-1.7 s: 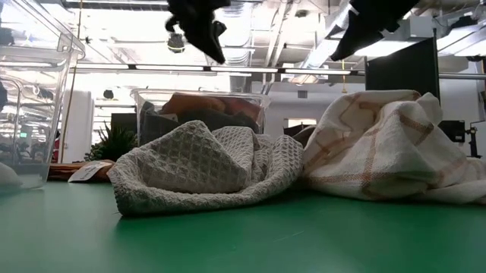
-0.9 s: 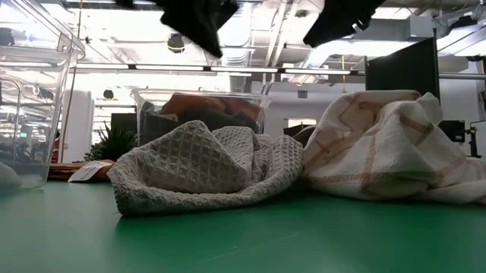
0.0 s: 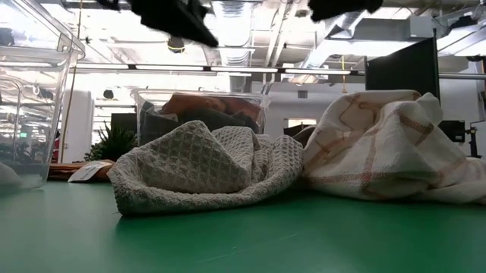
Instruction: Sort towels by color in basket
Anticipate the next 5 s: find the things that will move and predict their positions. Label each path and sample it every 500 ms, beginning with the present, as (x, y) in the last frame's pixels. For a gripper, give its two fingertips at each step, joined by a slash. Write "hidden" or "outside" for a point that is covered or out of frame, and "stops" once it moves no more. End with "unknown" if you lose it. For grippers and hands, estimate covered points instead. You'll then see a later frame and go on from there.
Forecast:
beige waffle towel: (205, 171) (205, 171) (203, 172) (191, 98) hidden hidden hidden hidden hidden (3, 86) (5, 121)
robot's left gripper: (217, 42)/(212, 40) (229, 118)/(216, 119) (228, 159)/(215, 165) (209, 30)/(208, 29) outside outside outside outside outside (16, 68)/(15, 68) outside
robot's right gripper: (310, 8)/(312, 20) outside outside outside outside outside outside/(340, 1) outside/(335, 4) (321, 7)/(326, 10) (317, 13)/(322, 16) outside/(327, 6)

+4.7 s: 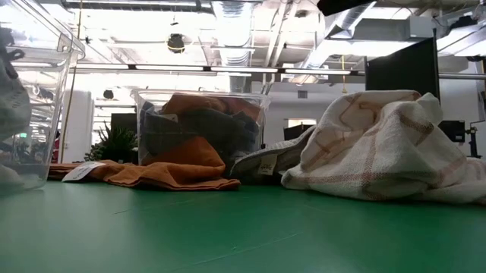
beige waffle towel: (6, 99) (5, 136) (9, 144) (6, 147) (3, 149) stops
orange towel: (154, 168) (154, 168) (154, 168) (154, 168) (154, 168) (154, 168) (154, 168) (153, 171) (175, 141) (213, 90) (219, 87)
robot's left gripper: (7, 79)/(6, 80) outside outside outside (53, 31)/(15, 41) (146, 51)/(139, 50) (177, 56)/(171, 55) (174, 27)/(169, 25) (177, 24)/(171, 21) outside (224, 10)/(220, 7)
robot's right gripper: (319, 7)/(324, 12) outside/(327, 3) outside/(327, 3) outside/(327, 3) outside/(328, 4) (301, 71)/(306, 74) (239, 109)/(248, 110) (166, 156)/(181, 148) (180, 179)/(180, 179) (217, 22)/(218, 22) outside

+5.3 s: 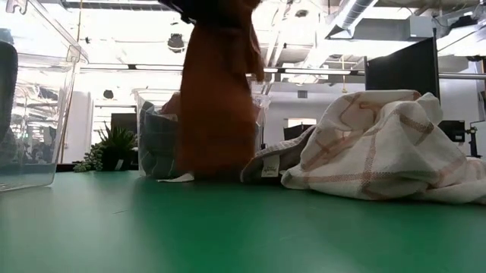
orange towel: (219, 93) (224, 64) (212, 73) (200, 82) (193, 92) (193, 99) (192, 94) (193, 101) (195, 107) (189, 102) (178, 88)
small clear bin of colored towels: (200, 134) (200, 134) (200, 134) (200, 134) (200, 134) (200, 134) (199, 132) (199, 132) (199, 132) (193, 131) (184, 130)
robot's left gripper: (239, 30)/(239, 26) (239, 33)/(238, 33) (227, 18)/(227, 18) (204, 67)/(204, 67) (207, 101)/(207, 101) (204, 127)/(204, 127) (202, 123)/(201, 123) (213, 138)/(212, 139) (195, 169)/(193, 169) (213, 147)/(199, 150) (205, 105)/(186, 109)
robot's right gripper: outside outside outside outside (304, 2)/(311, 7) (320, 41)/(328, 43) (329, 32)/(336, 35) (328, 26)/(335, 29) (330, 23)/(335, 26) stops

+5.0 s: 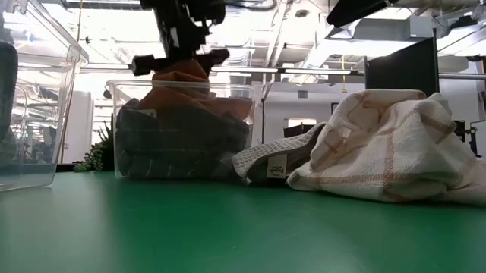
orange towel: (178, 88) (178, 88) (177, 98) (181, 97) (179, 101) (182, 96) stops
gray waffle towel: (298, 155) (298, 155) (298, 155) (298, 155) (298, 155) (298, 155) (298, 155) (298, 158) (294, 124) (288, 62) (283, 50)
white towel with orange plaid stripes: (393, 150) (393, 150) (393, 150) (393, 150) (393, 150) (393, 150) (393, 150) (391, 151) (378, 144) (359, 130) (348, 129)
robot's left gripper: (205, 105)/(186, 109) (209, 64)/(194, 71) (224, 88)/(211, 90) (224, 115)/(211, 116) (217, 111)/(203, 115) (220, 102)/(206, 108) (224, 61)/(216, 60) (219, 61)/(215, 60) (222, 56)/(218, 53) (256, 27)/(258, 19) (267, 27)/(269, 15)
robot's right gripper: (329, 22)/(334, 25) (311, 35)/(318, 36) (311, 36)/(317, 37) (311, 35)/(318, 36) (313, 26)/(319, 30) (314, 25)/(320, 29) (305, 73)/(311, 74) (293, 152)/(297, 148) (293, 118)/(293, 118) (290, 27)/(291, 27) (285, 17)/(286, 17)

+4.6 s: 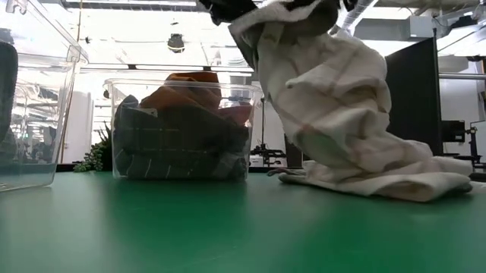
gray waffle towel: (287, 49) (284, 50) (285, 53) (271, 44) (147, 20) hidden hidden (10, 82) (4, 92) (2, 99) (6, 101)
white towel with orange plaid stripes: (355, 127) (347, 128) (349, 137) (352, 155) stops
plain white towel: (296, 85) (289, 87) (287, 98) (280, 121) (275, 130) stops
robot's left gripper: (258, 24)/(258, 13) (267, 30)/(268, 18) (272, 20)/(273, 10) (265, 15)/(265, 15) outside outside outside outside outside outside outside
robot's right gripper: (290, 14)/(291, 15) (288, 19)/(289, 19) (284, 5)/(285, 6) outside (328, 8)/(336, 13) (325, 25)/(334, 28) (320, 29)/(330, 30) (317, 24)/(326, 26) stops

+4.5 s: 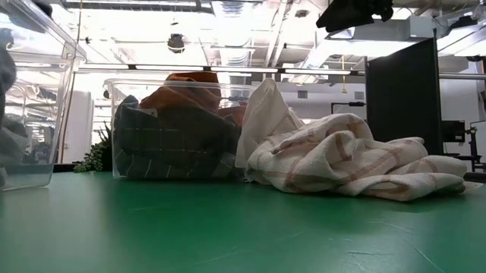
beige waffle towel: (2, 155) (6, 157) (10, 159) (14, 161) stops
gray waffle towel: (2, 99) (6, 101) (10, 104) (14, 106) stops
white towel with orange plaid stripes: (352, 159) (352, 159) (352, 159) (352, 159) (352, 159) (352, 159) (352, 159) (352, 157) (353, 148) (353, 145) (349, 159)
plain white towel: (275, 131) (275, 131) (275, 131) (275, 131) (275, 131) (275, 131) (275, 131) (276, 126) (279, 98) (266, 64) (199, 15)
robot's left gripper: outside outside outside outside outside (127, 29)/(108, 25) (233, 41)/(231, 39) (271, 86)/(269, 91) (274, 93)/(274, 93) outside outside
robot's right gripper: (317, 25)/(326, 29) (316, 23)/(325, 28) (316, 22)/(325, 27) (315, 22)/(324, 27) (315, 22)/(324, 27) (313, 39)/(318, 46) (324, 75)/(328, 78) (331, 76)/(333, 80) stops

